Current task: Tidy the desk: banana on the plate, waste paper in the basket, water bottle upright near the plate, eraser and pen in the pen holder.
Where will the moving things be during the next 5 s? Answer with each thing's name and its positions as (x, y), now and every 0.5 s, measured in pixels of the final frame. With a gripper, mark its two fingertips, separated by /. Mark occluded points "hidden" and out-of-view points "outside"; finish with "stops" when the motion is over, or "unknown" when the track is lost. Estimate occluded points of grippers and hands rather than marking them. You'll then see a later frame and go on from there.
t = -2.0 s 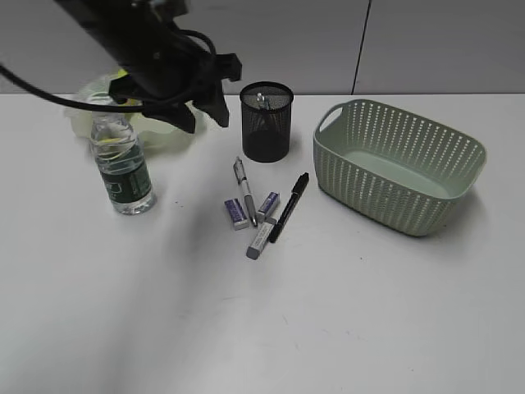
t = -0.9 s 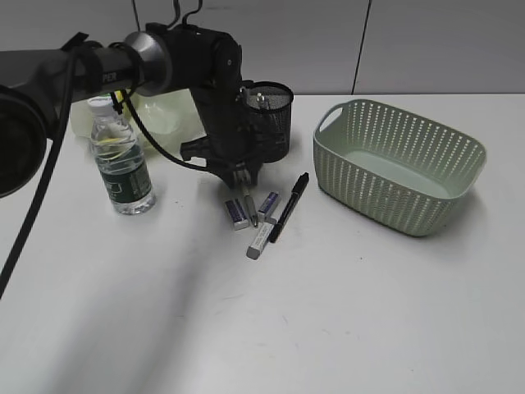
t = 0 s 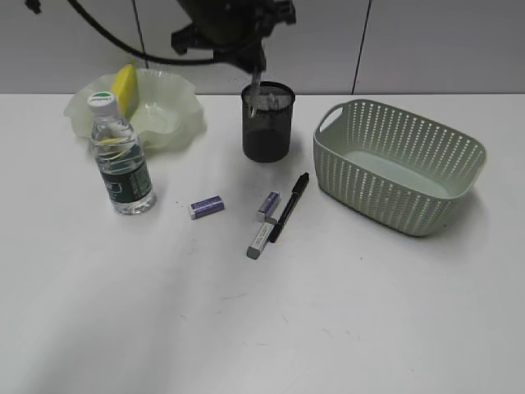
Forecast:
silver and white pen: (256, 83) (275, 36) (273, 90) (270, 97) (271, 104) stops
robot's left gripper: (256, 62)/(262, 60) (280, 6)/(285, 4) (276, 57)/(282, 57) (273, 64)/(278, 64) (269, 76)/(277, 75) (257, 72)/(280, 71) outside outside outside outside outside
robot's right gripper: outside outside outside outside outside outside outside outside outside outside (330, 105)/(373, 104)

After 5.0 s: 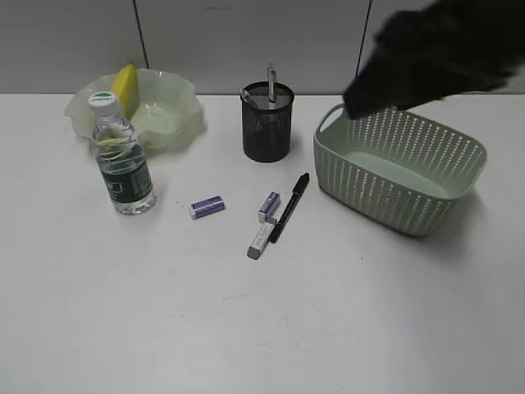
black pen: (290, 207) (290, 207) (290, 207) (290, 207) (294, 206) (295, 177) (288, 122) (283, 90) (278, 59) (273, 89) (269, 106)
robot's right gripper: (343, 102)/(385, 100) (259, 144)/(296, 151) (276, 191)/(308, 199) (288, 203)/(318, 211) (296, 210)/(303, 212) (289, 177)/(295, 178) (298, 92)/(305, 92) (265, 20)/(271, 19) (272, 27)/(278, 26) (266, 65)/(272, 64) (264, 87)/(272, 85)

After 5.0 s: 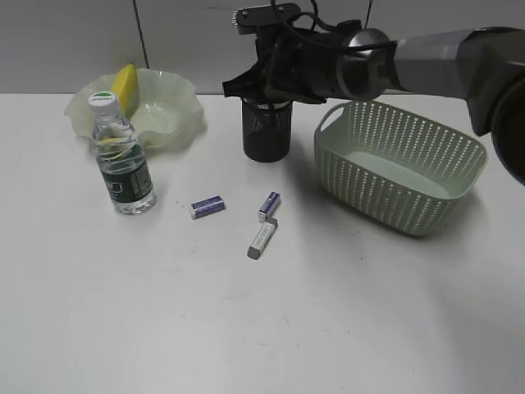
robot's left gripper: outside outside outside outside outside outside outside/(0, 196) (176, 151)/(199, 171) (205, 175)/(221, 200) (206, 201)/(215, 217) (233, 136)/(240, 145)
robot's right gripper: (261, 87)/(273, 86) (253, 91)/(286, 81) (285, 27)/(320, 15) outside outside outside outside stops

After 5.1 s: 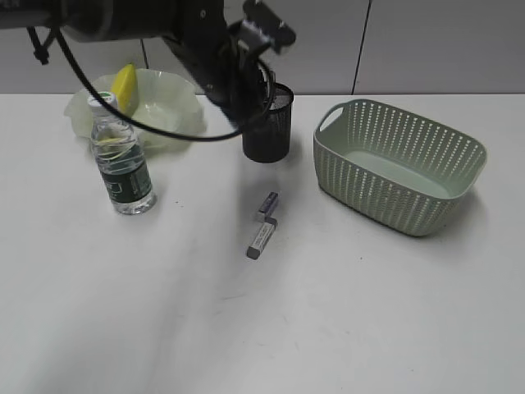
long grey and white eraser: (262, 239) (262, 239) (262, 239) (262, 239) (262, 239) (262, 239) (262, 239) (262, 239) (262, 239) (265, 238) (269, 193)
robot's left gripper: (249, 107)/(257, 115) (267, 63)/(277, 68) (260, 72)/(279, 81) (238, 35)/(260, 46) outside outside outside stops
robot's right gripper: outside outside outside outside outside outside outside (415, 137)/(445, 118) (251, 191)/(294, 191) (242, 237)/(280, 240) (267, 241)/(279, 242)

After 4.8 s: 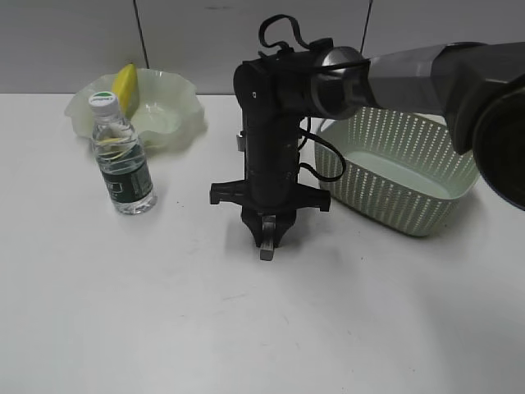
long grey and white eraser: (267, 238) (271, 126) (270, 83) (267, 91) hidden hidden hidden hidden hidden hidden hidden
robot's left gripper: outside outside outside outside outside outside outside outside outside (125, 108)/(145, 126) (252, 142)/(271, 164)
robot's right gripper: (260, 241)/(276, 242) (271, 156)/(284, 158) (262, 56)/(274, 56) (267, 67)/(278, 67) (258, 75)/(285, 73) (291, 64)/(325, 58) (391, 92)/(424, 79) outside outside stops

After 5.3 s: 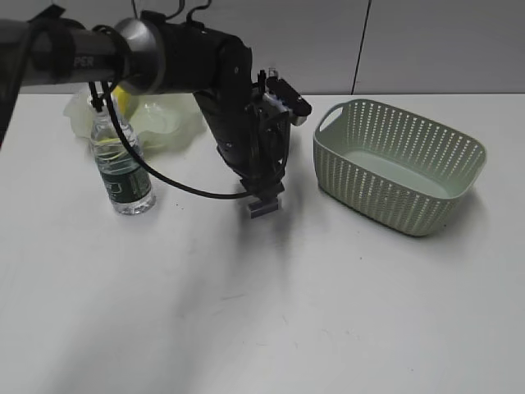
robot's left gripper: (252, 175)/(269, 197) (259, 196)/(271, 211) (282, 102)/(286, 106) (268, 67)/(273, 69) (260, 58)/(285, 65) outside outside outside stops
robot's right gripper: outside outside outside outside outside outside outside outside outside (379, 231)/(398, 224) (434, 193)/(454, 193)

